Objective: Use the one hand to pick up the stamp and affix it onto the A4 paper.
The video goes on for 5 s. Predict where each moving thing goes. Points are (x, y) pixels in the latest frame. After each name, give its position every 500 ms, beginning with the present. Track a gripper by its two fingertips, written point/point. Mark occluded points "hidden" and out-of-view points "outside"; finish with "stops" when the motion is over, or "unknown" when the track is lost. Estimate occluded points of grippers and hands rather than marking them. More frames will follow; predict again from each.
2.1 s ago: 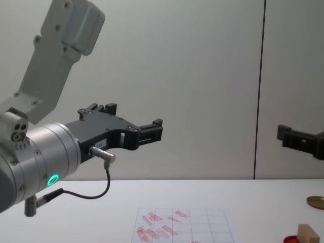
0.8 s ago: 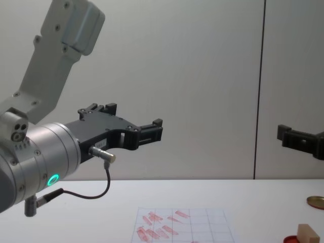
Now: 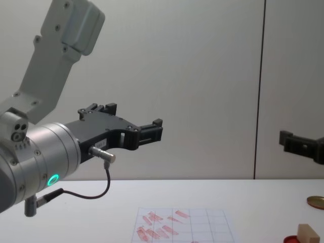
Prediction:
wooden block stamp: (308, 235) (308, 235) (308, 235) (308, 235) (308, 235) (308, 235) (308, 236) (307, 237) (304, 233) (289, 212) (274, 190)
robot's right gripper: (281, 138)/outside (283, 158)/outside (286, 180)/outside (293, 200)/outside (296, 218)/outside (292, 225)/outside (290, 234)/(318, 232) outside/(308, 242) outside (297, 221)/(307, 219) (265, 193)/(274, 192)

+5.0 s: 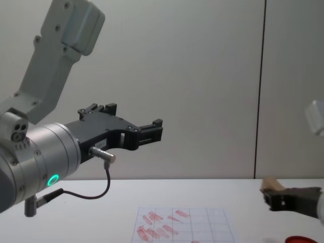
wooden block stamp: (274, 190) (234, 214) (202, 234) (203, 242) (202, 242) (202, 242) (204, 242) (207, 214) (212, 179) (222, 153) (255, 169)
robot's right gripper: (265, 193)/(274, 192) (216, 209)/(224, 207) outside/(202, 240) outside outside outside outside (194, 237)/(203, 234) (188, 172)/(196, 170) (213, 154)/(222, 153) (253, 167)/(262, 166)

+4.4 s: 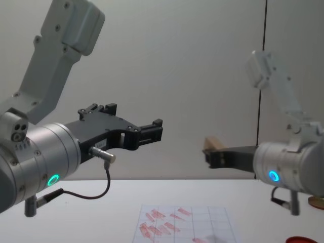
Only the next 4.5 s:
wooden block stamp: (215, 150) (248, 166) (281, 182) (291, 209) (297, 222) (302, 230) (304, 235) stops
robot's right gripper: (206, 154)/(214, 152) (246, 164)/(255, 163) (273, 187)/(282, 186) (283, 213)/(292, 212) (289, 227)/(299, 226) (295, 236)/(305, 235) (286, 238)/(312, 235) (274, 211)/(315, 207) (271, 177)/(313, 171) (269, 163)/(312, 156)

